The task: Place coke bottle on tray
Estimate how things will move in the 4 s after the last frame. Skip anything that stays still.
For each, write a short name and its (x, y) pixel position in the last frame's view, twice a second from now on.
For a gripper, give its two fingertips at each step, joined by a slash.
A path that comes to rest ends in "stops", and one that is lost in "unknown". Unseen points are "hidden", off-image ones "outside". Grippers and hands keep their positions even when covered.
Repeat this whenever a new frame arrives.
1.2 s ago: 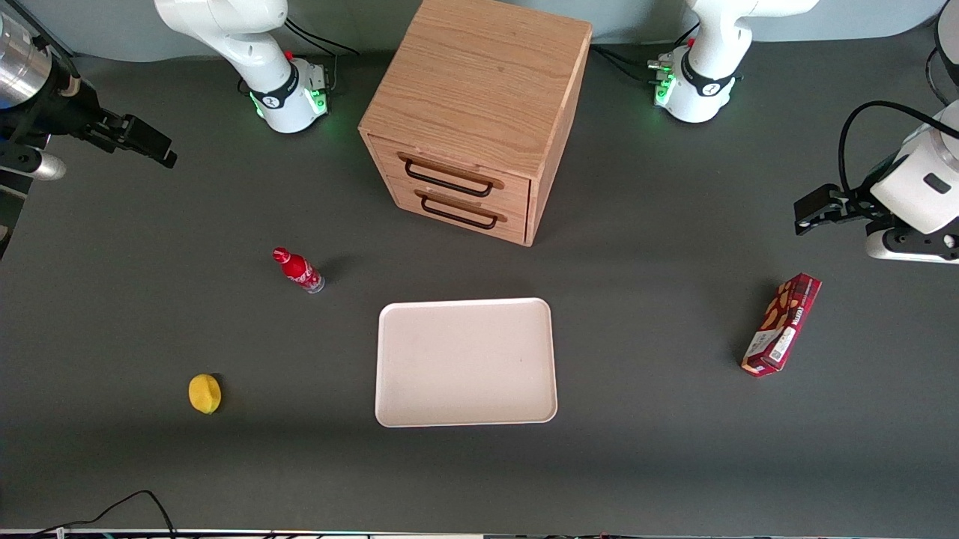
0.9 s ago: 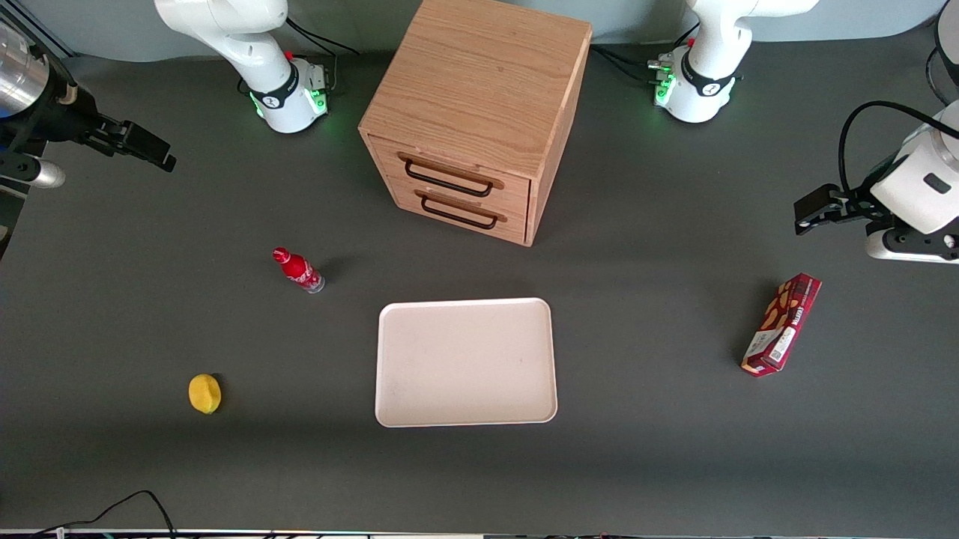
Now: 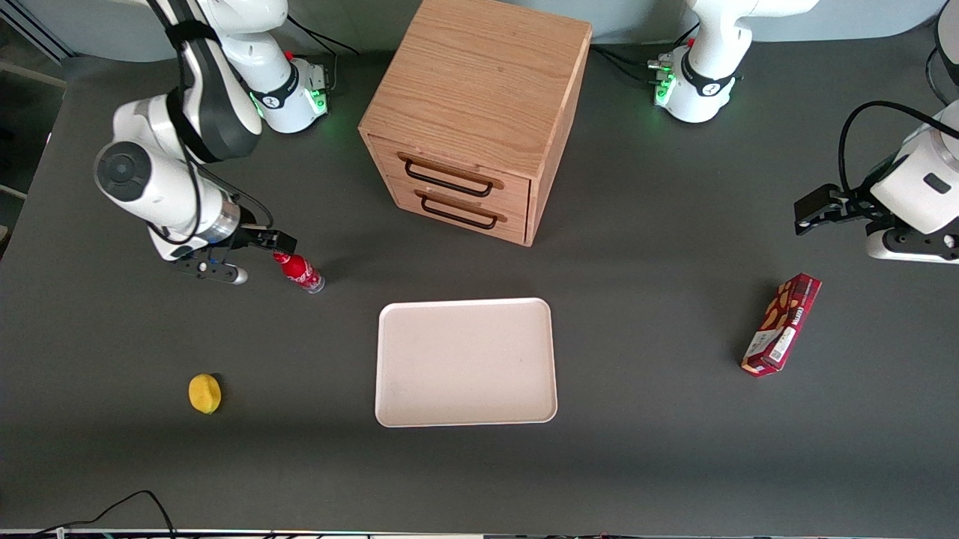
red coke bottle: (298, 271) (298, 271) (295, 270) (266, 263) (273, 275) (352, 333) (384, 368) (390, 385) (390, 385)
gripper: (251, 243)/(292, 252) (266, 249)/(302, 256) (281, 254)/(293, 256) (243, 241)/(258, 244) (226, 238)/(243, 243) (347, 315)/(361, 323) (377, 355)/(389, 364) (378, 362)/(394, 375) (308, 316)/(354, 341)

